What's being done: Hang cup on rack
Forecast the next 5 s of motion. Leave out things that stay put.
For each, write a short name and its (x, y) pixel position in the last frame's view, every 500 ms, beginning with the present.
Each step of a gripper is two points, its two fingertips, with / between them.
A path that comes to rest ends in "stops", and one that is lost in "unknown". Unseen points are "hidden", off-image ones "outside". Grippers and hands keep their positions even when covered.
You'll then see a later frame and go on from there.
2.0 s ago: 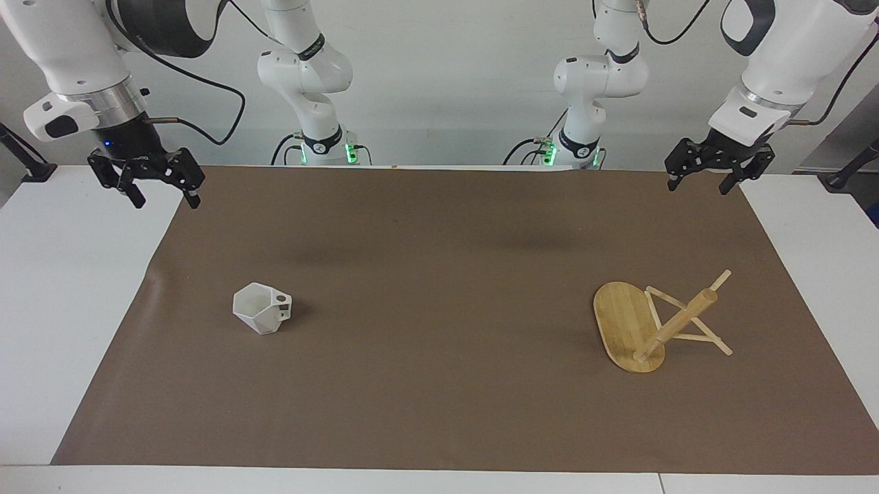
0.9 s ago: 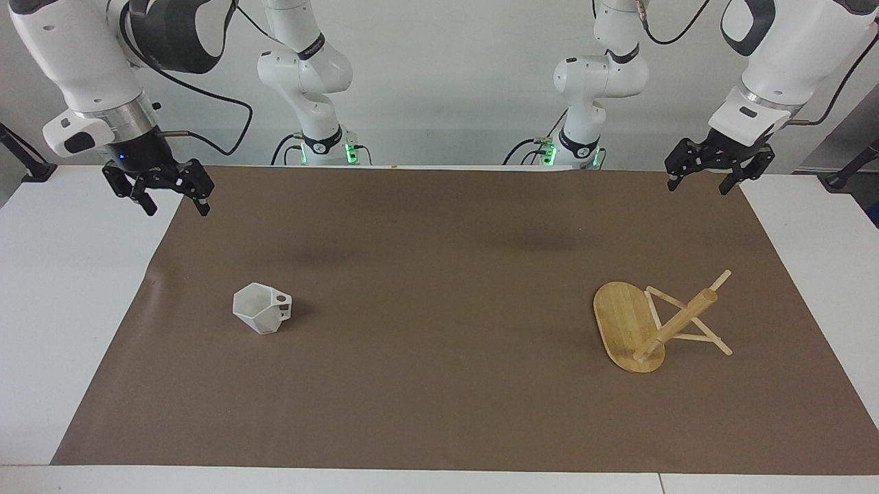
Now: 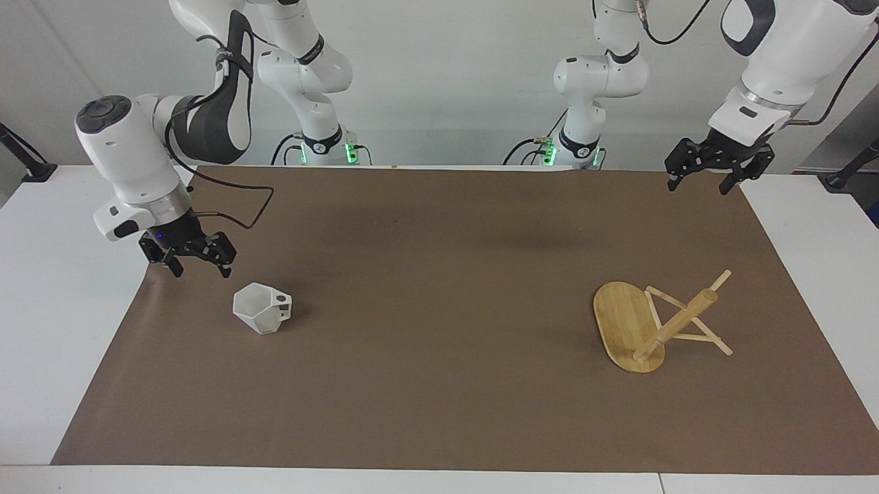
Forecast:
white hexagonal cup: (261, 307) (261, 307) (261, 307) (261, 307) (260, 310) (276, 299) (308, 277) (342, 258) (422, 217) (478, 183) (503, 169)
robot's left gripper: (675, 186)/(723, 189) (675, 186)/(723, 189) (675, 186)/(723, 189) (675, 186)/(723, 189) (675, 186)/(723, 189) (675, 186)/(723, 189) (675, 186)/(723, 189) (676, 186)/(724, 189) (683, 184)/(733, 192) (641, 173)/(684, 202) (603, 161)/(631, 199)
robot's right gripper: (181, 274)/(226, 275) (201, 300)/(244, 300) (209, 311)/(250, 311) (218, 315)/(247, 315) (240, 313)/(242, 313) (245, 305)/(247, 305) (273, 284)/(275, 283) (347, 256)/(348, 255) (415, 227)/(416, 226) (456, 203)/(457, 201) (486, 186)/(488, 184)

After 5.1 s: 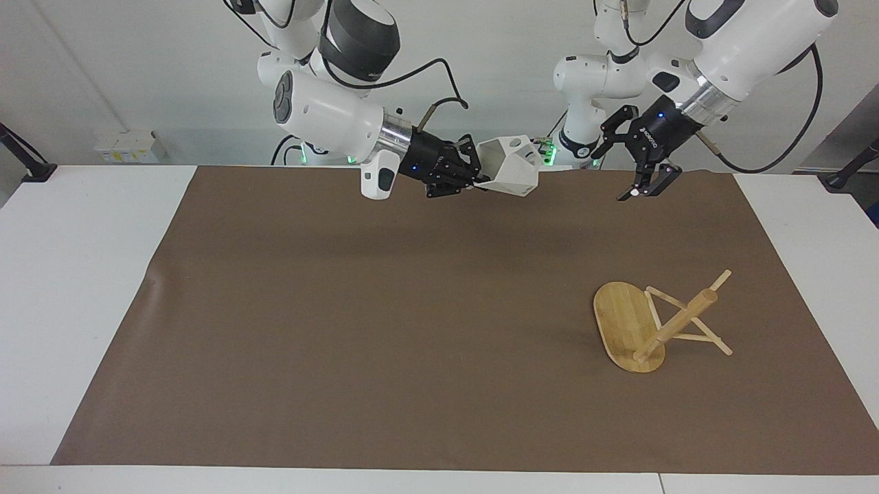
white hexagonal cup: (508, 166) (529, 163) (537, 161) (537, 161) (537, 161) (537, 161) (537, 162) (542, 171) (569, 208) (575, 234) (585, 275)
robot's left gripper: (594, 158)/(617, 196) (567, 145)/(583, 185) (545, 147)/(560, 185) (541, 152)/(557, 189) (540, 160)/(553, 187) (540, 160)/(553, 187) (540, 162)/(555, 189) (549, 176)/(568, 202) (565, 195)/(593, 217) (565, 233)/(595, 248) (568, 264)/(599, 277)
robot's right gripper: (489, 185)/(491, 183) (515, 178)/(517, 176) (515, 179)/(516, 178) (515, 179)/(516, 178) (514, 179)/(516, 178) (514, 181)/(517, 177) (501, 189)/(525, 167) (486, 201)/(520, 170) (402, 249)/(446, 226) (320, 275)/(368, 257) (216, 255)/(266, 247)

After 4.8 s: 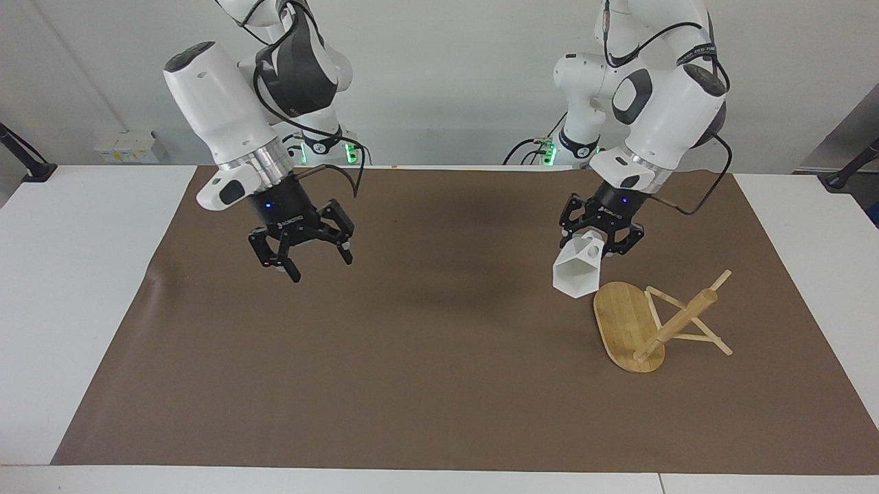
white hexagonal cup: (578, 266) (599, 292) (622, 312) (634, 315) (641, 319) (648, 324) (651, 324) stops
robot's left gripper: (566, 258)/(596, 271) (588, 279)/(621, 290) (602, 293)/(636, 303) (612, 297)/(646, 305) (620, 301)/(652, 308) (620, 306)/(650, 311) (622, 306)/(650, 309) (626, 299)/(652, 302) (628, 292)/(664, 295) (640, 264)/(682, 268) (650, 214)/(697, 218)
robot's right gripper: (253, 267)/(301, 254) (177, 244)/(229, 242) (170, 226)/(219, 227) (169, 209)/(219, 210) (167, 206)/(217, 207) (175, 203)/(226, 203) stops

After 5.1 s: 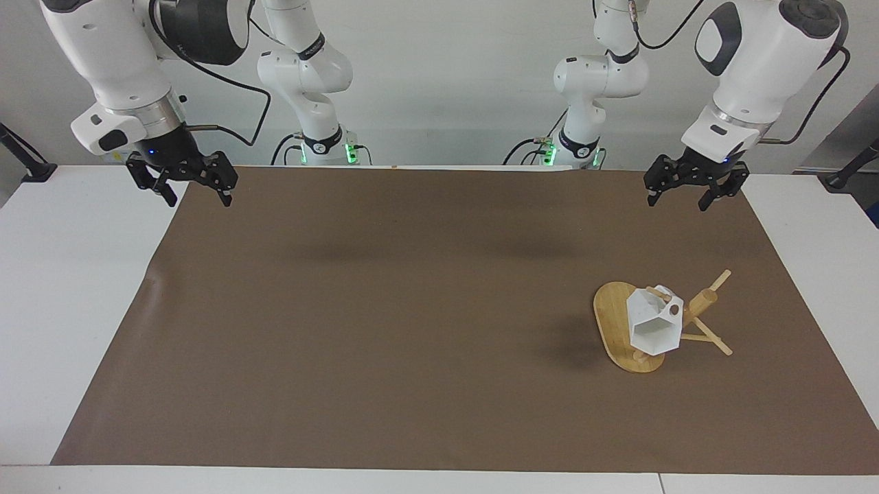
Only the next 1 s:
robot's left gripper: (653, 204)/(701, 208) (661, 189)/(710, 192) (661, 190)/(710, 193)

